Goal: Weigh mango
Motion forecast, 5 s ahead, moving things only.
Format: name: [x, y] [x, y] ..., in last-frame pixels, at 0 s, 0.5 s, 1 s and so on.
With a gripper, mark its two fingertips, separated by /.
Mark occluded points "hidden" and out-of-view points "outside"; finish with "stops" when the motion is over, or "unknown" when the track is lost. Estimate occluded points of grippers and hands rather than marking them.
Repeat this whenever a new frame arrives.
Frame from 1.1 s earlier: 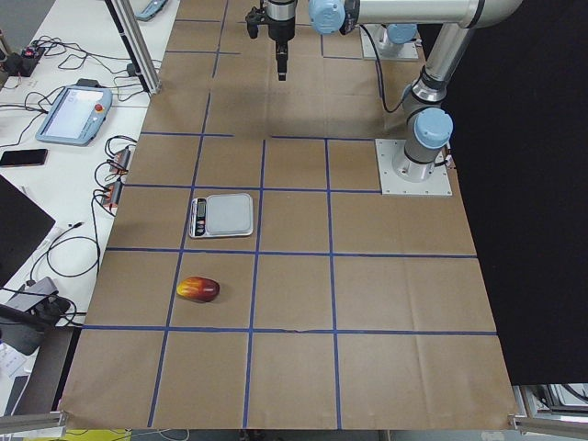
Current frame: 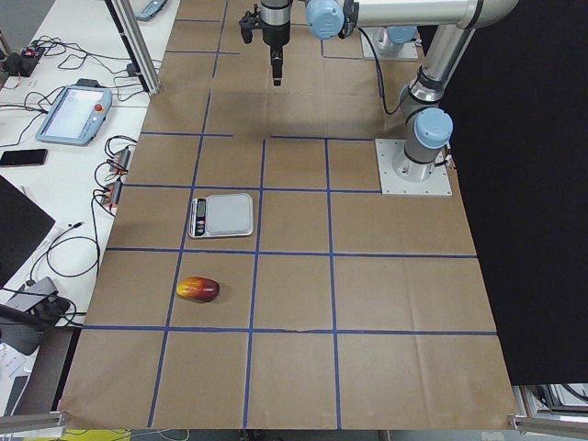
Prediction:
red-yellow mango: [198, 289] [198, 289] [198, 289] [198, 289] [198, 289] [198, 289] [199, 276] [200, 258] [205, 233] [216, 201] [219, 206]
robot gripper: [277, 85]/[277, 77] [242, 147]/[244, 136] [208, 210]/[211, 195] [173, 272]/[178, 254] [177, 288]/[182, 269] [183, 303]/[187, 283] [186, 293]/[189, 273] [187, 275]/[190, 256] [192, 250]/[194, 233] [205, 216]/[207, 199] [207, 215]/[209, 198]

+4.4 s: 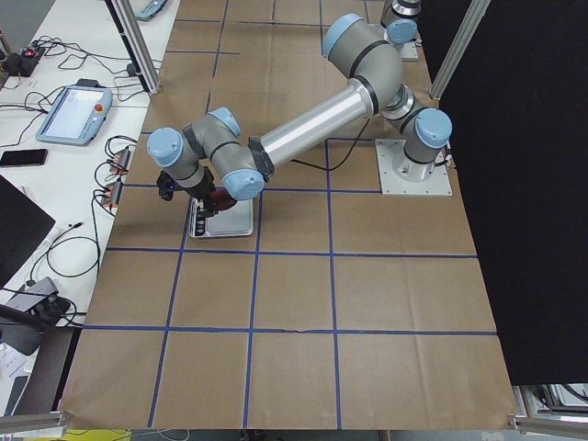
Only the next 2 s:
red-yellow mango: [216, 200] [219, 205] [222, 210] stops
robot gripper: [205, 216]/[207, 199] [207, 215]/[208, 198] [208, 214]/[210, 197] [223, 173]/[225, 158] [242, 120]/[243, 109]

